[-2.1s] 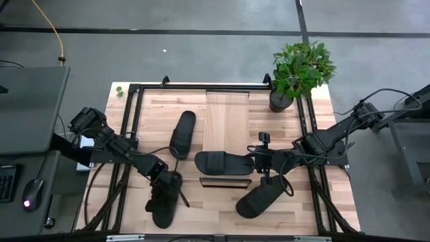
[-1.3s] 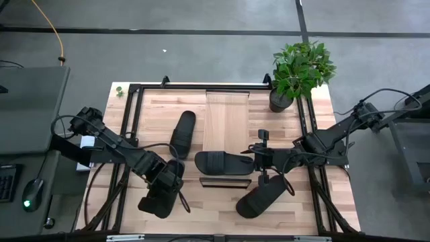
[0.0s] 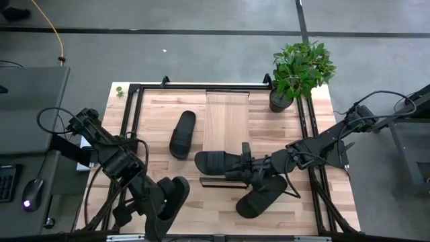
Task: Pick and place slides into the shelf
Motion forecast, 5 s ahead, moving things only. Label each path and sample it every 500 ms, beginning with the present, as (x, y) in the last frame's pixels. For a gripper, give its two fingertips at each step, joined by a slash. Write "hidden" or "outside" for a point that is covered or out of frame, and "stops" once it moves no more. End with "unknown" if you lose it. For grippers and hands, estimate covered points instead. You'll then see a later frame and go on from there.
black slide sandal: (167, 208) (174, 214) (178, 219) (178, 220) (178, 220) (179, 220) (179, 219) (178, 218) (176, 215) (175, 210) (174, 200)
robot's left gripper: (152, 216)/(152, 217) (157, 226)/(156, 226) (161, 228)/(161, 228) (161, 229)/(160, 229) (160, 229)/(160, 229) (161, 229)/(161, 229) (162, 229)/(161, 229) (163, 228)/(162, 228) (169, 222)/(163, 224) (172, 208)/(165, 212) (171, 187)/(165, 193)
robot's right gripper: (225, 178)/(223, 172) (220, 187)/(216, 178) (214, 194)/(209, 185) (204, 200)/(198, 192) (204, 205)/(198, 197) (203, 206)/(196, 197) (199, 205)/(193, 198) (197, 204)/(195, 201) (196, 200)/(194, 197) (192, 190)/(190, 187) (195, 188)/(193, 186)

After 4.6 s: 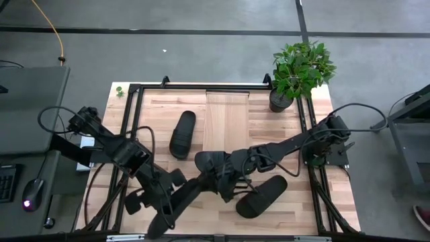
black slide sandal: (175, 209) (174, 197) (173, 185) (175, 171) (188, 155) (195, 140) (202, 125) (208, 116) (214, 119) (219, 117) (220, 120)
robot's left gripper: (171, 202)/(164, 207) (174, 183)/(168, 188) (183, 157)/(180, 164) (172, 136)/(172, 144) (167, 132)/(167, 141) stops
robot's right gripper: (192, 189)/(191, 186) (195, 189)/(193, 187) (194, 185)/(192, 182) (202, 170)/(201, 168) (210, 154)/(210, 152) (217, 146)/(216, 144) (223, 127)/(222, 125) (231, 121)/(230, 118) (233, 122)/(232, 119) (240, 123)/(240, 121) (242, 126)/(242, 124)

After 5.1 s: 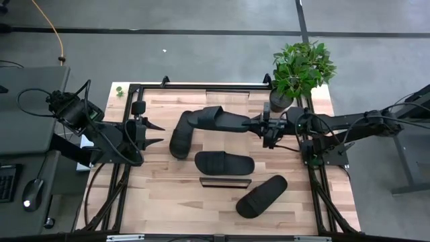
black slide sandal: (220, 120) (223, 124) (224, 130) (226, 133) (226, 134) (227, 136) stops
robot's right gripper: (242, 126)/(242, 124) (243, 129)/(243, 127) (245, 133)/(244, 131) (246, 138)/(245, 136) (248, 137)/(247, 134) (251, 141)/(248, 134) (252, 147)/(248, 135) (254, 147)/(250, 134) (256, 145)/(253, 132) (259, 147)/(256, 133) (263, 155)/(261, 141)

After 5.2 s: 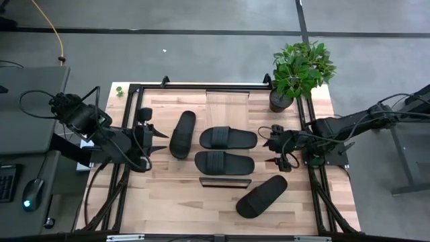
robot's left gripper: (168, 138)/(167, 146) (170, 144)/(169, 152) (170, 145)/(169, 153) (171, 146)/(170, 154) (173, 149)/(171, 157) stops
robot's right gripper: (265, 161)/(263, 148) (270, 179)/(268, 165) (265, 192)/(264, 178) (265, 195)/(266, 181) (264, 201)/(265, 188) (263, 203)/(263, 192) (262, 203)/(261, 193) (261, 202)/(261, 193) (258, 209)/(257, 201) (257, 207)/(257, 204) (257, 207)/(257, 207)

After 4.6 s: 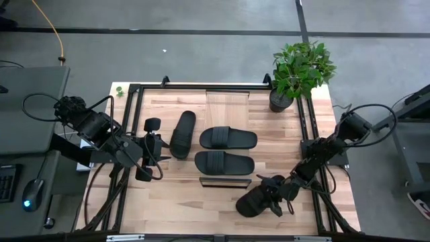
black slide sandal: (261, 196) (260, 196) (258, 196) (256, 197) (253, 203) (249, 206) (242, 205) (237, 207) (237, 211) (240, 217) (241, 221)
robot's left gripper: (172, 149)/(171, 157) (172, 149)/(171, 157) (172, 149)/(171, 157) (172, 149)/(171, 157) (172, 149)/(171, 157) (173, 149)/(171, 157) (176, 151)/(174, 159) (183, 168)/(180, 175) (188, 187)/(183, 193) (199, 178)/(194, 186) (211, 180)/(201, 191)
robot's right gripper: (257, 207)/(257, 205) (257, 207)/(257, 207) (257, 209)/(257, 209) (254, 209)/(254, 208) (252, 219)/(252, 218) (251, 226)/(251, 226) (248, 225)/(248, 224) (249, 228)/(249, 227) (253, 233)/(253, 233) (257, 240)/(256, 240) outside

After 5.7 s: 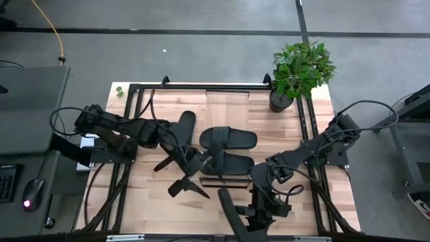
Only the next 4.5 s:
black slide sandal: (241, 225) (238, 222) (237, 223) (236, 223) (236, 225) (235, 225) (234, 223) (232, 220) (230, 199) (230, 175)
robot's left gripper: (224, 186)/(210, 200) (228, 193)/(214, 206) (228, 197)/(217, 206) (223, 201)/(219, 205) (223, 202)/(218, 205) (220, 204)/(215, 207) (216, 204)/(212, 207) (209, 201)/(205, 204) (204, 196)/(200, 200) (206, 172)/(204, 176)
robot's right gripper: outside outside outside outside outside (254, 241)/(245, 240) (250, 229)/(239, 226) (250, 216)/(240, 210) (253, 207)/(243, 199) (255, 210)/(244, 202)

